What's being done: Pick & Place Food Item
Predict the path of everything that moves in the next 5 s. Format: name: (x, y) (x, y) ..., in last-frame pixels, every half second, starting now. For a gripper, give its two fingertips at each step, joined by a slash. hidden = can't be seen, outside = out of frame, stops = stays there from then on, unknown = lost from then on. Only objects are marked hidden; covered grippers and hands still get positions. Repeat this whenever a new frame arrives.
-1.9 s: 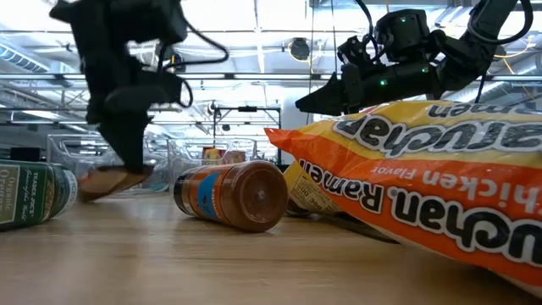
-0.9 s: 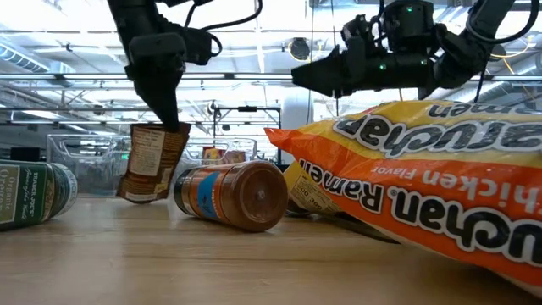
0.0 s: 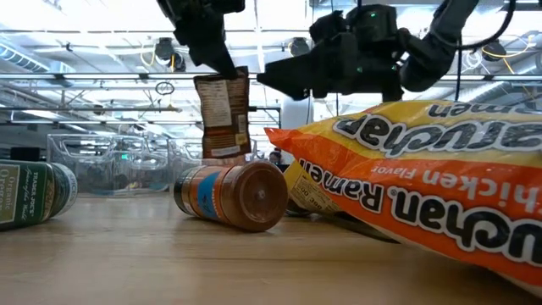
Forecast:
brown snack packet: (224, 114) (230, 111) (232, 109) (232, 108) (233, 114) (238, 107) (255, 70) (276, 75) (300, 93) (327, 115) (341, 130)
robot's left gripper: (236, 79)/(236, 79) (242, 75)/(242, 75) (243, 74)/(243, 74) (248, 72)/(248, 70) (259, 67)/(260, 62) (237, 22)/(238, 15) (219, 43)/(219, 36) (201, 41)/(201, 33) (202, 33)/(202, 25) stops
robot's right gripper: (267, 69)/(259, 78) (249, 71)/(242, 82) (246, 74)/(244, 77) (245, 75)/(245, 76) (245, 82)/(245, 82) (248, 87)/(248, 87) (267, 44)/(267, 44) (290, 56)/(290, 56) (305, 78)/(305, 78) (337, 100)/(337, 100) (353, 114)/(353, 114)

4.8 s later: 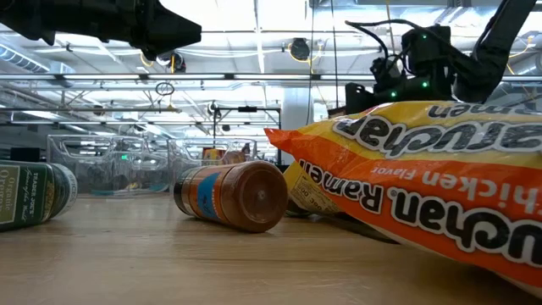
robot's right gripper: (349, 111)/(349, 111) (354, 125)/(354, 125) (357, 141)/(357, 141) (355, 145)/(355, 145) (355, 146)/(356, 146) (353, 144)/(358, 144) (345, 117)/(354, 118) (333, 90)/(340, 94) (317, 76)/(320, 80) stops

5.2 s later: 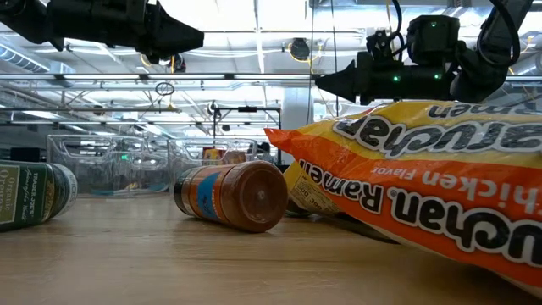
robot's left gripper: (205, 41)/(205, 35) (205, 41)/(205, 35) (205, 41)/(205, 35) (205, 41)/(205, 35) (205, 41)/(205, 33) (204, 48)/(205, 40) (204, 50)/(205, 41) (204, 50)/(205, 41) (204, 50)/(205, 42) (221, 67)/(223, 61) (226, 67)/(228, 61)
robot's right gripper: (317, 80)/(320, 84) (317, 84)/(319, 87) (317, 87)/(319, 89) (317, 88)/(319, 93) (318, 76)/(316, 83) (340, 86)/(342, 89) (398, 122)/(401, 123) (422, 145)/(426, 147) (425, 168)/(430, 172) (432, 186)/(438, 191) (434, 189)/(436, 191)

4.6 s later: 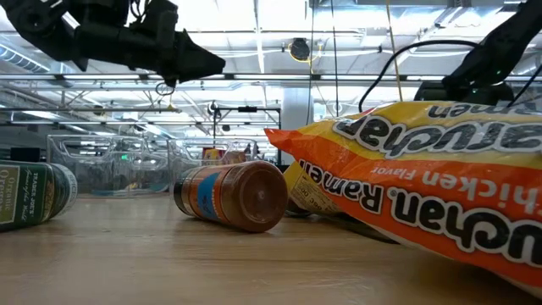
metal spoon with green handle: hidden hidden hidden hidden hidden hidden (276, 102) (275, 96) (274, 89) (273, 85) (244, 70)
robot's left gripper: (224, 68)/(226, 62) (226, 67)/(228, 61) (226, 67)/(228, 61) (226, 61)/(229, 56) (235, 55)/(238, 54) (254, 58)/(259, 65) (278, 83)/(284, 98) (276, 87)/(282, 100) (275, 89)/(277, 94) (276, 91)/(276, 93) (255, 80)/(256, 82)
robot's right gripper: (433, 188)/(439, 193) (434, 189)/(434, 190) (433, 188)/(433, 188) (417, 160)/(417, 160) (374, 119)/(374, 119) (339, 97)/(339, 97) (325, 101)/(325, 101) (322, 90)/(322, 90) (322, 89)/(322, 89) (322, 90)/(322, 90) (320, 81)/(322, 89)

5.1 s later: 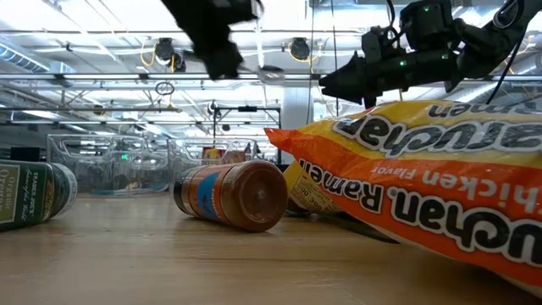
metal spoon with green handle: (236, 66) (130, 40) (126, 76) (123, 113) (122, 147) (135, 168) (133, 176) (131, 181) stops
robot's left gripper: (238, 73)/(239, 75) (148, 53)/(149, 54) (125, 90)/(127, 91) (134, 135)/(136, 135) (134, 159)/(136, 159) (137, 176)/(139, 177) (136, 178)/(140, 178) (133, 177)/(141, 178) (142, 165)/(150, 166) (141, 123)/(148, 123) (165, 58)/(165, 51)

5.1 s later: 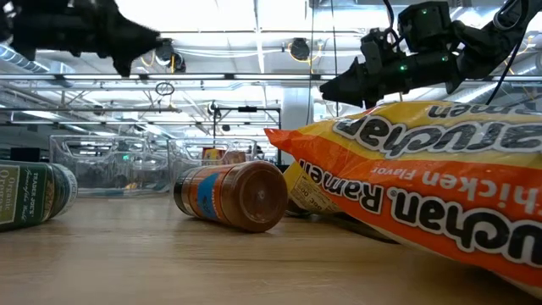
robot's left gripper: (164, 43)/(161, 34) (146, 6)/outside outside (169, 30)/(163, 21) (195, 48)/(192, 42) (200, 44)/(198, 37) (193, 52)/(187, 43) (211, 60)/(205, 51) (217, 56)/(210, 45) (217, 57)/(210, 47) (216, 62)/(209, 51)
robot's right gripper: (321, 87)/(324, 94) (321, 88)/(323, 94) (320, 86)/(322, 92) (320, 85)/(322, 91) (320, 85)/(322, 91) (321, 90)/(323, 96) (321, 78)/(320, 88) (337, 74)/(333, 89) (355, 92)/(346, 108) (387, 106)/(378, 122) (429, 135)/(417, 150)

